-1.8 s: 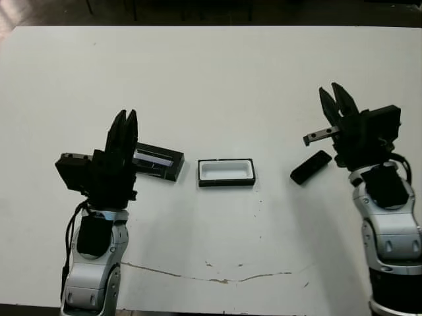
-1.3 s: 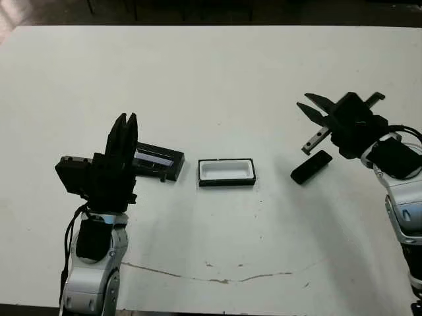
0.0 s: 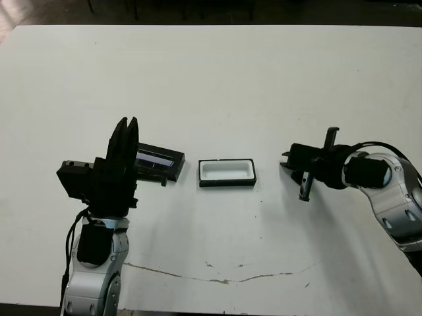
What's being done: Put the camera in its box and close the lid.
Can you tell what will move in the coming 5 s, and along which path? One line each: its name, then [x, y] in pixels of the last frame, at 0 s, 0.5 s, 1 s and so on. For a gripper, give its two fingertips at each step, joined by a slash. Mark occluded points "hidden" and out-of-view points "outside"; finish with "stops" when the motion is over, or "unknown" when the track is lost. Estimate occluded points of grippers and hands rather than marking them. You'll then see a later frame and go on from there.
small black camera: [311, 167] [315, 168] [318, 167] stops
left gripper: [125, 117]/[134, 117] [123, 116]/[132, 116] [120, 115]/[130, 115] [119, 113]/[129, 113] [120, 114]/[129, 113] [124, 117]/[133, 117] [130, 120]/[139, 120] [135, 124]/[144, 124] [132, 126]/[140, 126] stops
right gripper: [280, 164]/[282, 154] [290, 175]/[293, 166] [304, 184]/[308, 174] [317, 189]/[325, 179] [328, 192]/[334, 182] [309, 153]/[320, 146] [294, 153]/[328, 150] [282, 154]/[337, 154] [303, 149]/[368, 159] [316, 147]/[375, 171] [302, 150]/[359, 172]

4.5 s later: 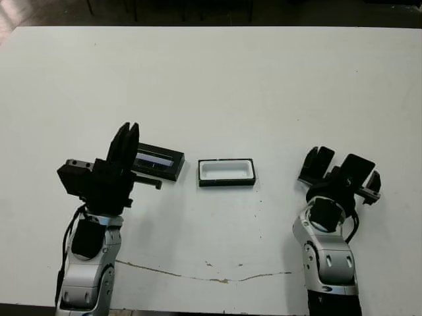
small black camera: [320, 167] [320, 167] [320, 167] [320, 167] [321, 168] [322, 168] [316, 170] [304, 172] [293, 156] [284, 140] [270, 146]
left gripper: [128, 122]/[136, 122] [130, 124]/[138, 125] [131, 127]/[139, 128] [128, 125]/[136, 126] [128, 127]/[136, 128] [128, 129]/[136, 129] [129, 130]/[137, 131] [130, 130]/[139, 131] [131, 131]/[140, 132] stops
right gripper: [316, 147]/[376, 171] [303, 149]/[360, 173] [291, 152]/[348, 172] [301, 152]/[354, 176] [307, 154]/[346, 172] [314, 156]/[338, 169] [308, 158]/[332, 168] [293, 161]/[322, 166] [281, 151]/[308, 146] [277, 146]/[292, 125] [267, 153]/[268, 129]

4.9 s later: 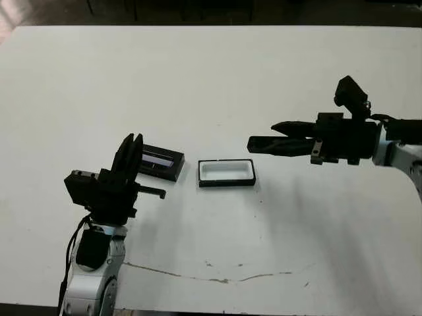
small black camera: [272, 145] [261, 150] [251, 152] [244, 154] [239, 159] [234, 164] [231, 166] [227, 168] stops
right gripper: [269, 152]/[271, 128] [257, 157]/[255, 134] [246, 159]/[243, 137] [239, 161]/[236, 138] [234, 166]/[230, 144] [229, 170]/[225, 149] [225, 173]/[222, 152] [220, 175]/[218, 153] [216, 176]/[216, 156] [219, 172]/[222, 143] [222, 146]/[243, 105]

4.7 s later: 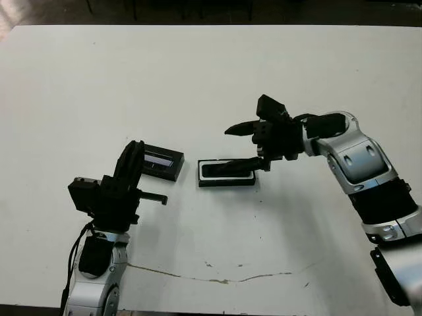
left gripper: [134, 140]/[142, 141] [134, 140]/[142, 140] [133, 140]/[141, 140] [132, 140]/[141, 140] [132, 141]/[140, 141] [132, 141]/[140, 141] [140, 136]/[147, 134] [155, 127]/[159, 120] [169, 118]/[170, 107] [169, 130]/[172, 121] [165, 147]/[170, 141]
right gripper: [221, 168]/[225, 133] [222, 131]/[255, 86] [230, 133]/[255, 101] [239, 145]/[247, 131] [240, 156]/[244, 146] [239, 167]/[242, 157] [254, 157]/[258, 148] [279, 132]/[288, 126] [305, 108]/[317, 103] [310, 103]/[322, 99] [309, 104]/[322, 99]

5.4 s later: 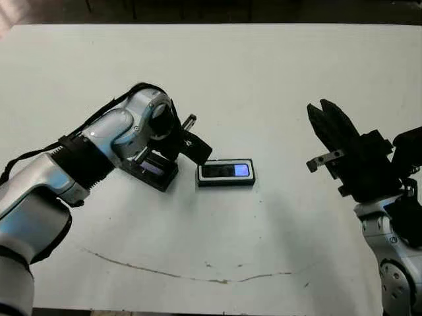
black box lid: [148, 169] [133, 185] [120, 183] [110, 178] stops
left gripper: [162, 161]/[169, 157] [154, 197]/[162, 195] [137, 204]/[144, 203] [119, 204]/[127, 207] [134, 149]/[141, 156] [102, 141]/[130, 154] [78, 148]/[128, 173] [81, 153]/[136, 179] [85, 161]/[138, 183] [88, 168]/[139, 188] [90, 174]/[140, 192]
right gripper: [309, 104]/[321, 99] [308, 101]/[320, 97] [310, 101]/[322, 96] [313, 103]/[325, 99] [307, 106]/[319, 101] [301, 109]/[313, 104] [298, 114]/[308, 108] [297, 118]/[308, 113] [298, 120]/[308, 115] [299, 120]/[310, 115] [302, 121]/[313, 115]

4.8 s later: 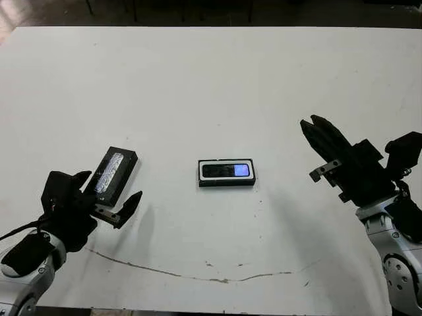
black box lid: [110, 176] [110, 176] [110, 176] [113, 175] [116, 174] [141, 165] [171, 154] [197, 147] [204, 158] [211, 164] [217, 165]
left gripper: [92, 172]/[142, 192] [87, 176]/[138, 192] [88, 182]/[136, 195] [93, 186]/[131, 190] [96, 186]/[131, 187] [120, 170]/[149, 181] [148, 151]/[170, 174] [173, 136]/[187, 169] [182, 144]/[191, 175] [189, 152]/[196, 183] [195, 155]/[200, 187]
right gripper: [301, 120]/[312, 115] [303, 121]/[314, 116] [303, 122]/[314, 116] [305, 123]/[315, 118] [305, 123]/[315, 118] [306, 123]/[316, 118] [306, 124]/[317, 118] stops

